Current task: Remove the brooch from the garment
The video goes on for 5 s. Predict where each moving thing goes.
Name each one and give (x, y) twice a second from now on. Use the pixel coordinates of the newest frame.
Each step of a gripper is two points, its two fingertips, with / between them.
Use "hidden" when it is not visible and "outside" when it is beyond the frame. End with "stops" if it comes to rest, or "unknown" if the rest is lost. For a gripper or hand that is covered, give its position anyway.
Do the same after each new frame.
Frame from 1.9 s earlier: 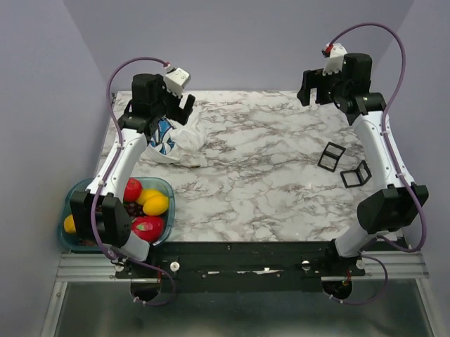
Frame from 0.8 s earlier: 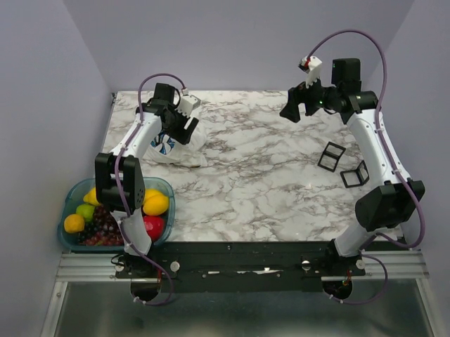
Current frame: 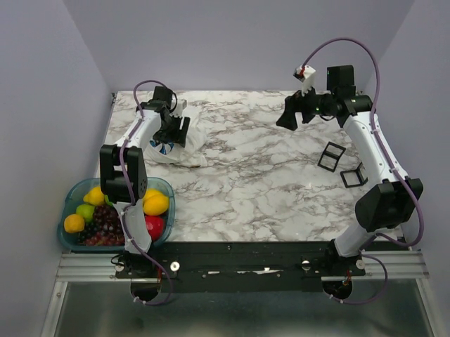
white T-shirt with blue flower print: (176, 142) (176, 141) (195, 133) (218, 141) (236, 146) (236, 146) (236, 146) (234, 143) (231, 138) (242, 124) (243, 69)
robot's left gripper: (167, 143)/(184, 146) (180, 137)/(183, 138) (221, 124)/(221, 124) (223, 113)/(232, 123) (186, 130)/(196, 139) (189, 139)/(197, 150) (185, 148)/(193, 159) (179, 146)/(189, 156) (183, 143)/(191, 150) (186, 140)/(186, 140) (174, 50)/(174, 50)
robot's right gripper: (277, 123)/(290, 111) (273, 127)/(286, 115) (272, 127)/(285, 115) (271, 127)/(284, 115) (286, 162)/(291, 143) (296, 179)/(296, 158) (304, 190)/(302, 172) (297, 151)/(297, 151) (284, 120)/(284, 120) (293, 92)/(293, 92) outside

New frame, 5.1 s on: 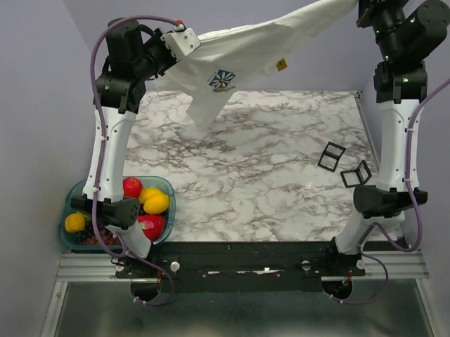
white T-shirt with blue flower print: (243, 56) (295, 84) (271, 158) (266, 173) (266, 172) (260, 170) (258, 169) (258, 164) (256, 153) (248, 110) (242, 94)
round green brooch: (231, 88) (269, 125) (270, 188) (270, 201) (270, 201) (266, 200) (264, 200) (265, 200) (266, 198) (285, 149) (276, 128)
round grey and gold brooch: (219, 90) (255, 121) (258, 186) (258, 199) (258, 199) (254, 198) (252, 197) (253, 197) (254, 196) (275, 150) (265, 130)
robot's left gripper: (172, 45)/(172, 45) (193, 56)/(194, 57) (206, 140)/(213, 149) (203, 163)/(208, 173) (209, 169)/(209, 169) (192, 142)/(198, 147) (198, 147)/(205, 152) (196, 155)/(201, 158) (191, 125)/(191, 125) (160, 59)/(160, 59) (134, 48)/(134, 48)
robot's right gripper: outside outside (310, 112)/(310, 112) (305, 119)/(305, 119) (305, 124)/(305, 124) (305, 125)/(305, 125) (305, 125)/(305, 125) (305, 126)/(305, 126) (311, 99)/(311, 99) (354, 19)/(354, 19) (367, 25)/(367, 25)

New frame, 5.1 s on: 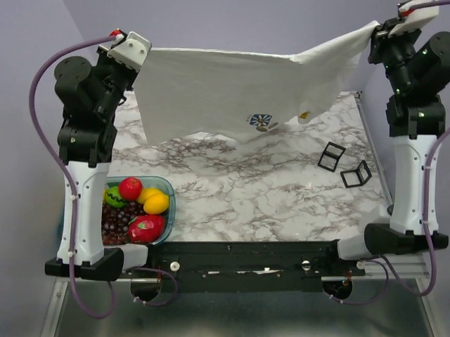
white T-shirt with blue flower print: (241, 92) (242, 140) (246, 168) (238, 161) (236, 149) (232, 154) stops
round green brooch: (273, 126) (277, 177) (288, 223) (276, 205) (264, 177) (264, 177) (264, 177) (264, 177) hidden hidden hidden
round grey and gold brooch: (262, 128) (263, 176) (274, 226) (264, 206) (252, 177) (252, 177) (252, 177) (252, 177) (252, 177) hidden (252, 174)
robot's left gripper: (127, 47)/(127, 47) (92, 85)/(92, 85) (107, 74)/(107, 74) (166, 78)/(166, 78) (163, 86)/(163, 86) (168, 87)/(180, 96) (198, 152)/(207, 158) (200, 161)/(209, 164) (201, 165)/(210, 168) stops
robot's right gripper: (375, 24)/(375, 24) (418, 64)/(418, 64) (411, 48)/(411, 48) (317, 71)/(317, 71) (301, 73)/(301, 73) (287, 86)/(299, 77) (267, 171)/(265, 158) (264, 180)/(260, 168) (264, 182)/(259, 170) (262, 177)/(260, 170) (261, 170)/(260, 167)

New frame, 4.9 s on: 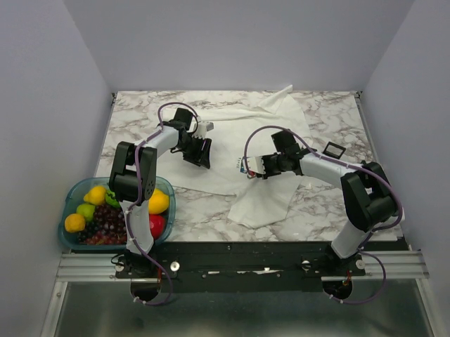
round grey and gold brooch: (252, 174) hidden hidden hidden hidden (235, 164) (231, 163) stops
robot's left gripper: (201, 165)/(210, 168) (201, 165)/(209, 168) (203, 166)/(211, 169) (203, 166)/(212, 169) (212, 162)/(219, 165) (230, 152)/(235, 155) (237, 159)/(238, 160) (230, 156)/(233, 161) (232, 150)/(234, 153) (236, 152)/(237, 154) (238, 152)/(238, 152)
robot's right gripper: (260, 171)/(260, 166) (262, 165)/(262, 162) (261, 165)/(263, 161) (260, 164)/(261, 161) (256, 163)/(256, 163) (242, 150)/(242, 150) (240, 150)/(240, 150) (238, 151)/(238, 151) (238, 152)/(238, 152) (238, 152)/(238, 152) (239, 151)/(241, 148)

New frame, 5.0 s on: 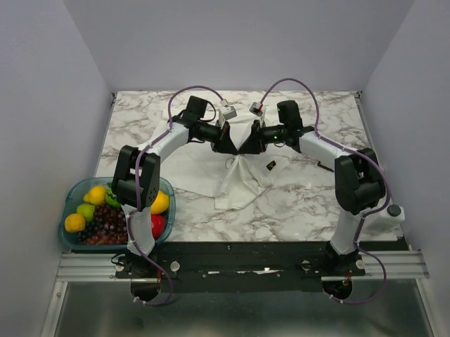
round grey and gold brooch: (230, 162) (231, 161) (231, 158) (231, 156) (231, 156) (231, 156) (231, 156) (230, 155) (230, 157) (227, 157) (215, 158)
robot's left gripper: (238, 152)/(238, 152) (237, 152)/(237, 152) (237, 146)/(237, 146) (238, 145)/(238, 145) (238, 145)/(238, 145) (239, 146)/(239, 146) (239, 145)/(239, 145) (238, 143)/(238, 143) (240, 145)/(240, 145) (234, 145)/(234, 145) (223, 146)/(223, 146)
robot's right gripper: (239, 151)/(240, 149) (247, 150)/(251, 146) (243, 151)/(247, 146) (242, 148)/(245, 143) (240, 147)/(242, 142) (240, 147)/(241, 144) (240, 146)/(241, 144) (238, 143)/(239, 141) (248, 129)/(252, 125) (256, 147)/(260, 142) (257, 146)/(261, 141)

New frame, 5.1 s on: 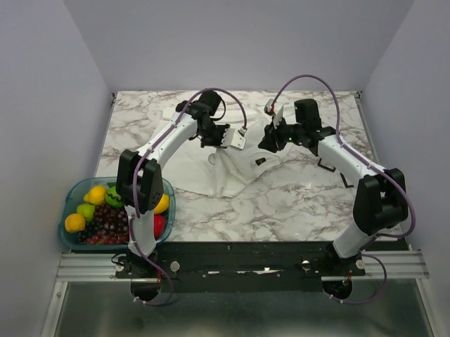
round green brooch: hidden hidden hidden hidden hidden (210, 154) (218, 142) (234, 101) (238, 95) (239, 97) (240, 98)
round grey and gold brooch: (212, 159) hidden hidden hidden (208, 155) (224, 162) (229, 166) stops
robot's left gripper: (219, 147)/(219, 147) (207, 142)/(207, 142) (207, 142)/(207, 142) (212, 140)/(212, 140) (212, 146)/(212, 146) (210, 149)/(210, 149) (219, 140)/(219, 140) (234, 95)/(234, 95) (234, 92)/(234, 92) (235, 95)/(235, 95) (238, 97)/(238, 97)
robot's right gripper: (259, 146)/(262, 140) (259, 146)/(263, 141) (261, 147)/(265, 140) (248, 165)/(248, 155) (238, 178)/(239, 167) (263, 175)/(263, 175) (273, 150)/(277, 142) (245, 103)/(248, 96) (243, 105)/(243, 99) (243, 103)/(243, 99) (242, 101)/(242, 101)

